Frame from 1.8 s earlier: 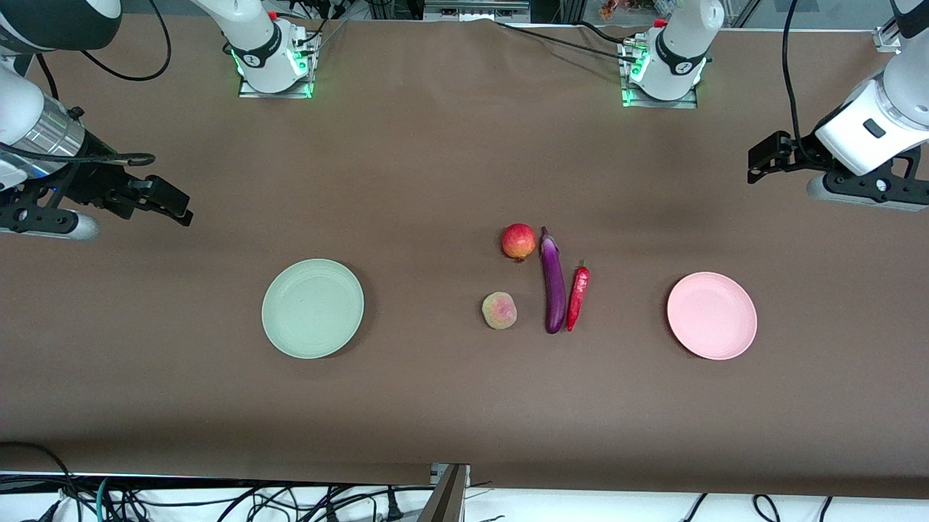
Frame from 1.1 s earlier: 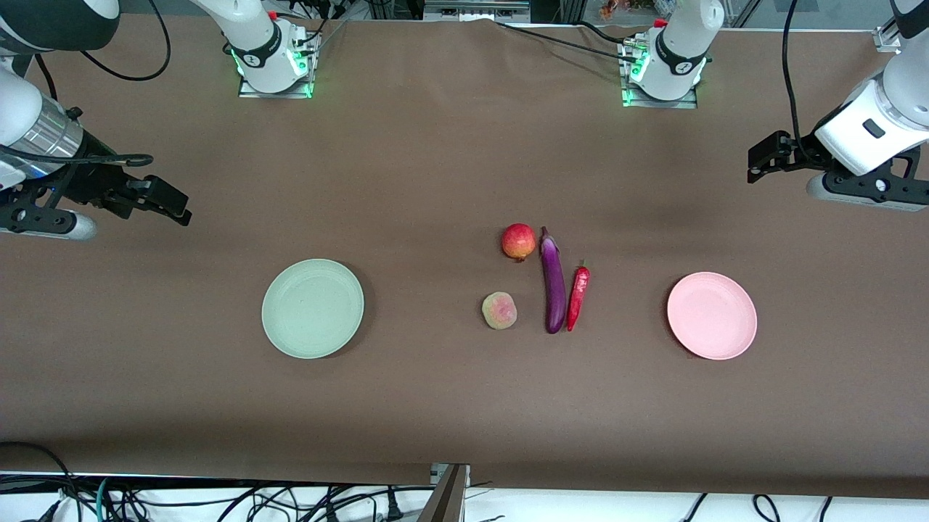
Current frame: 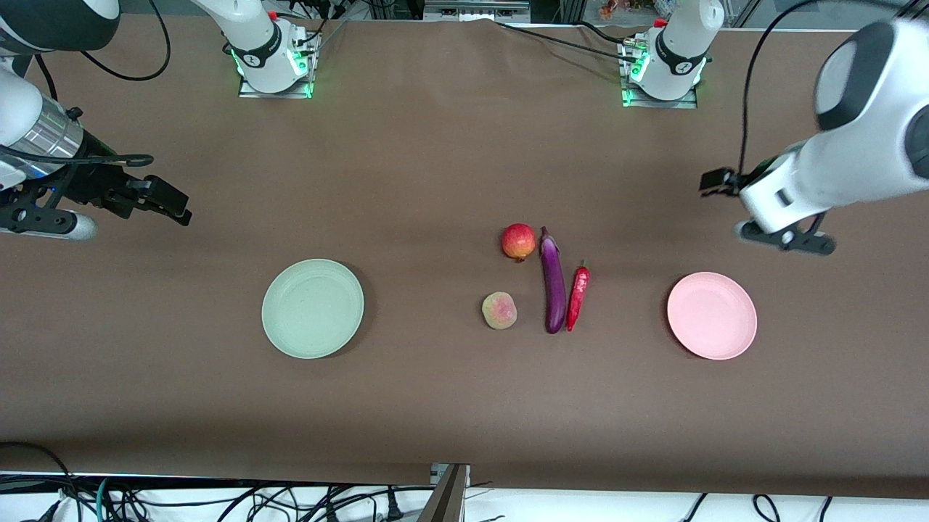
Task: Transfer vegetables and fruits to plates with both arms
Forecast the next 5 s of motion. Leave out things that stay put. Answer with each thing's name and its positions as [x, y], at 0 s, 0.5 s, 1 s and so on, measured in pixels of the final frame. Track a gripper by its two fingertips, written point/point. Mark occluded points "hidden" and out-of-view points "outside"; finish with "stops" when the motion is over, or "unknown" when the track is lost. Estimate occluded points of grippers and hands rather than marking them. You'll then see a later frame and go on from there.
red chili pepper: [578, 296] [578, 296] [578, 296] [578, 296] [578, 296] [591, 295] [666, 303] [722, 320] [728, 325] stops
robot's left gripper: [707, 190]/[758, 200] [631, 245]/[674, 260] [589, 274]/[626, 291] [577, 273]/[610, 291] [566, 275]/[593, 289] [582, 277]/[592, 283] [656, 275]/[669, 279] [724, 302]/[737, 305] [717, 309]/[738, 316] [711, 306]/[751, 320] [709, 306]/[750, 320]
robot's right gripper: [133, 214]/[186, 220] [132, 214]/[186, 221] [132, 214]/[186, 221] [132, 214]/[186, 221] [132, 214]/[186, 221] [142, 218]/[196, 223] [204, 241]/[253, 245] [319, 253]/[365, 258] [451, 237]/[493, 243] [490, 225]/[529, 227] [497, 234]/[535, 234]

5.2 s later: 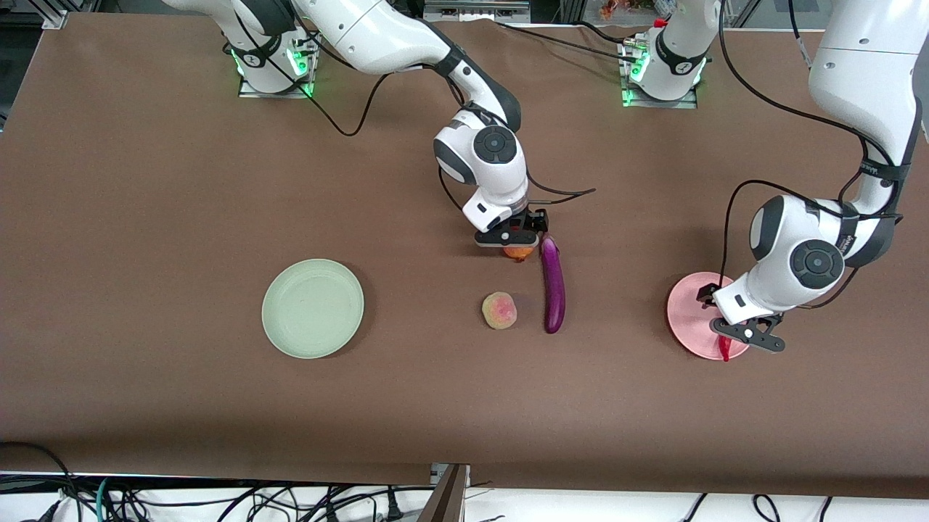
purple eggplant: [553, 281] [553, 281] [553, 281] [553, 281] [553, 281] [562, 285] [604, 284] [664, 280] [723, 276] [704, 290] hidden
red pomegranate: [518, 241] [479, 259] [422, 277] [338, 295] [308, 296] stops
pale pink-green peach: [499, 310] [499, 310] [499, 310] [499, 310] [499, 310] [499, 310] [499, 310] [499, 310] [499, 310] [499, 310] [481, 323]
robot's left gripper: [706, 305]/[747, 319] [699, 296]/[741, 312] [645, 271]/[689, 286] [537, 282]/[576, 290] [541, 284]/[577, 293] [545, 273]/[560, 275] [621, 274]/[637, 276] [678, 273]/[695, 275] [717, 275]/[734, 278] [703, 281]/[726, 285] [692, 282]/[736, 291]
robot's right gripper: [498, 234]/[534, 234] [485, 248]/[516, 250] [394, 273]/[428, 273] [293, 297]/[326, 294] [287, 300]/[328, 298] [335, 290]/[377, 295] [425, 298]/[465, 303] [480, 298]/[519, 293] [478, 311]/[517, 300] [479, 311]/[516, 300] [467, 321]/[497, 312]

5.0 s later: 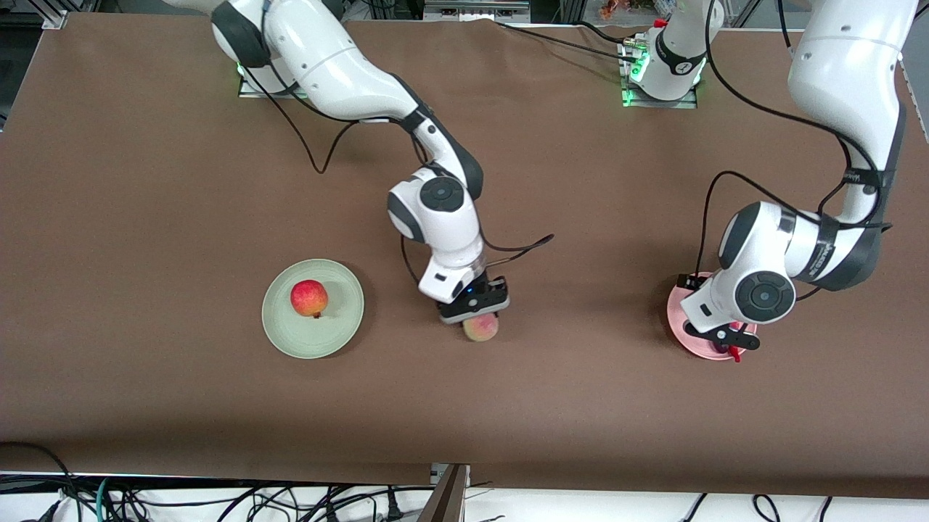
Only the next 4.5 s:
red pomegranate: [309, 299] [308, 297] hidden hidden [296, 278] stops
pale pink-green peach: [480, 323] [376, 329] [321, 307] stops
robot's left gripper: [692, 282]/[736, 291] [699, 248]/[753, 256] [730, 204]/[791, 210] [760, 182]/[818, 188] [759, 176]/[817, 181] [750, 170]/[808, 174] stops
robot's right gripper: [464, 322]/[495, 314] [354, 330]/[386, 318] [309, 311]/[338, 300] [302, 308]/[340, 296] [266, 280]/[311, 268] [192, 201]/[245, 192] [177, 187]/[231, 179] [160, 193]/[214, 187] [149, 191]/[205, 185] [140, 191]/[199, 186]

